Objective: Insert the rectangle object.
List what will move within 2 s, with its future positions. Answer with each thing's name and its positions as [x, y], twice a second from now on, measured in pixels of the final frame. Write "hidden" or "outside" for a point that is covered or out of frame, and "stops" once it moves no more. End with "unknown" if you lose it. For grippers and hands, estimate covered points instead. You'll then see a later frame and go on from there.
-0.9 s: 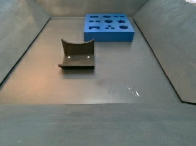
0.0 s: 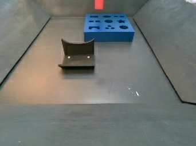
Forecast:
red rectangular peg: [99, 2] [96, 6] [95, 7] stops

